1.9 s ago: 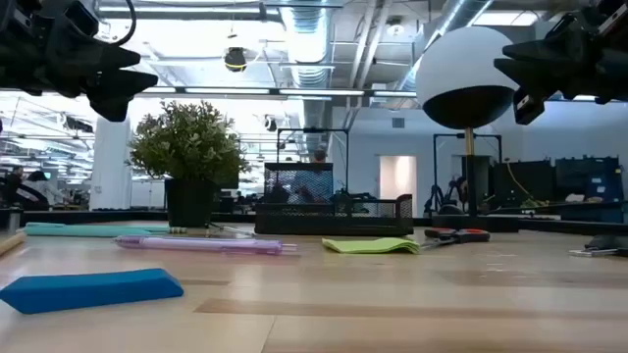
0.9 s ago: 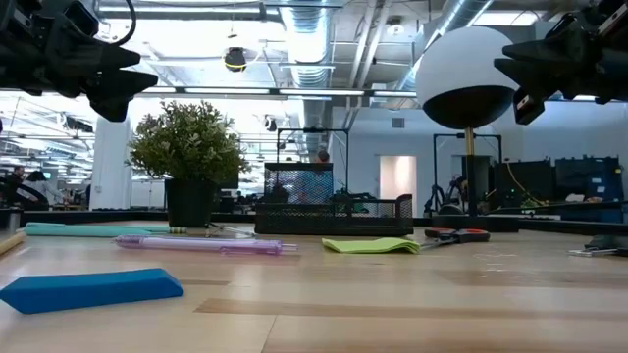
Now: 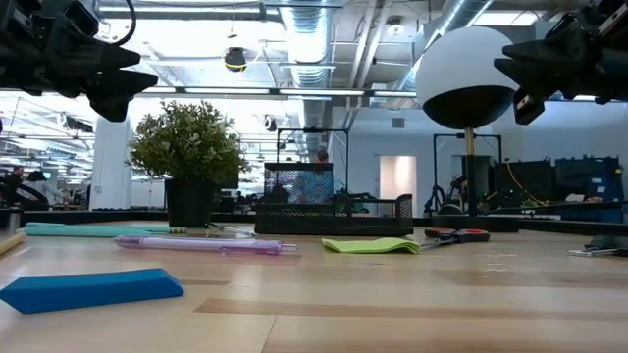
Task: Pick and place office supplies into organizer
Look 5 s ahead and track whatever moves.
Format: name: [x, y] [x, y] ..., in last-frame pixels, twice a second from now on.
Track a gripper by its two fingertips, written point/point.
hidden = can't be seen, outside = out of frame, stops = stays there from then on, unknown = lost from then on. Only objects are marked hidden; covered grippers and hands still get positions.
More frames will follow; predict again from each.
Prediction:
robot's left gripper: [155, 81]/[138, 62] [158, 65]/[144, 37] [164, 98]/[162, 72] [178, 68]/[172, 45] [174, 183]/[174, 178] [179, 224]/[175, 226] [184, 235]/[181, 238] [175, 250]/[174, 251] [179, 242]/[179, 242] [177, 237]/[174, 239] [161, 244]/[157, 246]
robot's right gripper: [502, 52]/[495, 62] [502, 52]/[495, 62] [499, 44]/[493, 54] [497, 32]/[491, 43] [492, 37]/[487, 48] [492, 38]/[487, 49] [487, 56]/[483, 66] stops

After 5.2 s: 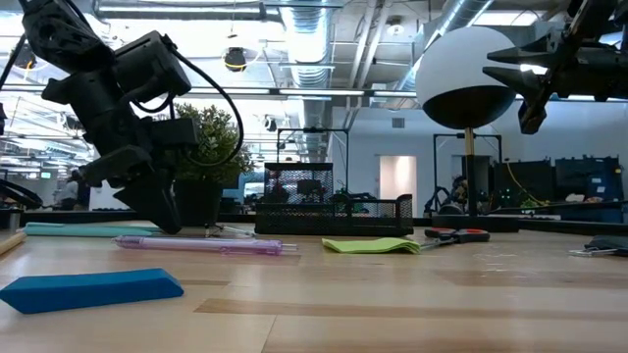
teal pencil: [123, 229] [136, 214] [289, 189] [376, 213] [385, 229] [385, 229] [385, 229] [385, 229] [385, 229] [379, 231] [357, 203]
black mesh desk organizer: [332, 203] [332, 203] [332, 203] [332, 203] [332, 203] [332, 203] [332, 203] [332, 203] [332, 203] [332, 203] [352, 204]
red and black scissors: [451, 237] [451, 237] [451, 237] [451, 237] [451, 237] [451, 237] [451, 237] [451, 237] [451, 237] [451, 237] [467, 238]
robot's left gripper: [155, 246]/[154, 247] [208, 205]/[208, 205] [307, 46]/[307, 46] [303, 61]/[303, 61] [324, 26]/[324, 26] [327, 22]/[329, 19] [333, 3]/outside outside outside outside outside
robot's right gripper: [487, 58]/[483, 69] [487, 58]/[483, 69] [487, 58]/[483, 69] [487, 58]/[483, 69] [480, 59]/[475, 69] [409, 81]/[404, 85] [388, 172]/[378, 170] [390, 224]/[381, 221] [383, 224]/[375, 221] [386, 225]/[376, 222] [390, 253]/[382, 250]

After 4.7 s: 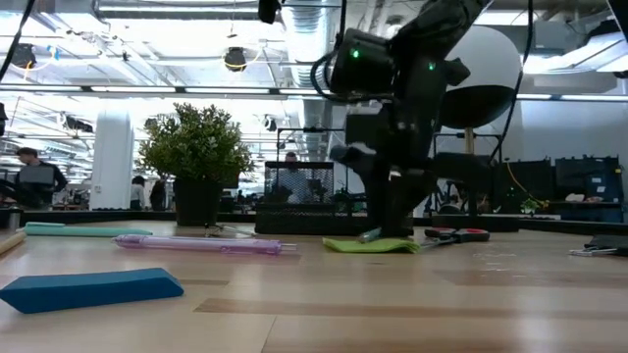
teal pencil: [376, 232] [348, 189] [320, 145] [287, 83] [334, 27] [375, 64] [371, 125] [367, 164] [367, 183] stops
black mesh desk organizer: [332, 203] [362, 204] [392, 205] [404, 205] stops
red and black scissors: [451, 237] [475, 238] [499, 239] [508, 239] stops
robot's left gripper: outside outside outside outside outside outside outside outside outside [224, 15]/[223, 6] [124, 115]/[120, 111]
robot's right gripper: [383, 239]/[374, 236] [386, 247]/[384, 247] [320, 178]/[320, 179] [242, 48]/[242, 49] [330, 17]/[330, 17] [343, 45]/[344, 46] [360, 110]/[360, 110] [348, 154]/[351, 155] [347, 137]/[350, 139] outside outside

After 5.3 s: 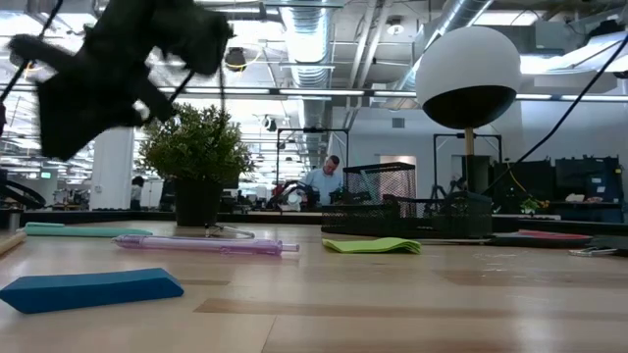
teal capped pen: [85, 230] [85, 230] [85, 230] [85, 230] [85, 230] [85, 230] [85, 230] [85, 230] [85, 230] [109, 231] [168, 233]
robot's left gripper: [39, 159]/[22, 155] [3, 213]/outside [19, 219]/[4, 220] [13, 232]/outside outside [2, 233]/outside [5, 234]/outside [8, 234]/outside [30, 233]/[20, 234] [13, 236]/[11, 236] [105, 208]/[105, 208]

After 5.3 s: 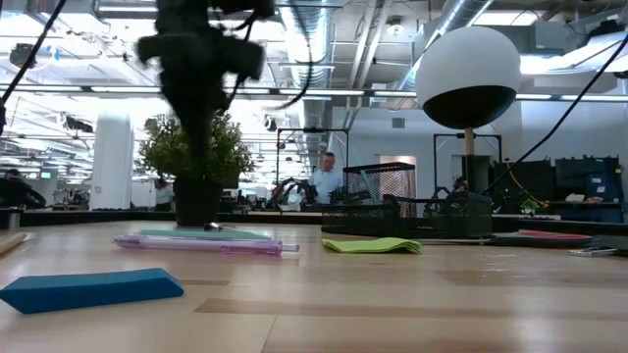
teal capped pen: [204, 234] [204, 234] [204, 234] [204, 234] [204, 234] [204, 234] [210, 234] [247, 179] [349, 110] [415, 95] [416, 126]
robot's left gripper: [207, 151]/[207, 151] [218, 114]/[217, 112] outside outside outside outside outside outside outside outside outside
robot's right gripper: outside outside [276, 67]/[280, 84] [217, 146]/[230, 160] [240, 238]/[255, 239] [225, 279]/[239, 272] [223, 278]/[228, 276] [247, 210]/[249, 211] [370, 98]/[371, 100] [427, 85]/[428, 86] [415, 126]/[417, 127]

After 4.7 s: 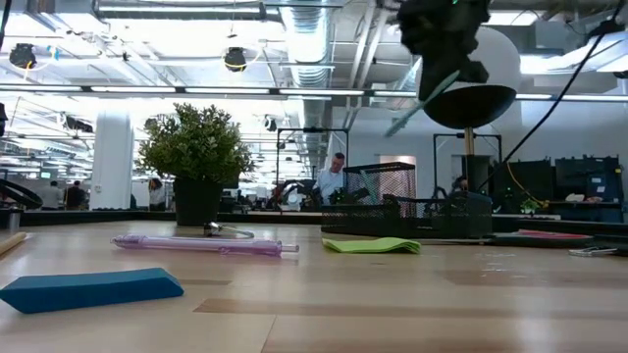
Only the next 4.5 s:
teal pencil: [367, 184] [367, 184] [367, 184] [367, 184] [367, 184] [367, 184] [367, 184] [367, 184] [364, 185] [351, 185]
teal capped pen: [423, 104] [412, 140] [386, 176] [384, 184] [384, 184] [384, 184] [384, 184] [384, 184] [382, 185] [374, 188]
red and black scissors: [508, 239] [508, 239] [508, 239] [508, 239] [508, 239] [508, 239] [508, 239] [508, 239] [509, 239] [521, 234]
robot's right gripper: [424, 101]/[425, 102] [413, 136]/[415, 137] [410, 153]/[418, 156] [422, 49]/[427, 58] [609, 110]/[598, 113] [592, 147]/[582, 151] outside [607, 215]/[593, 214] [603, 260]/[588, 256] [613, 252]/[609, 252]

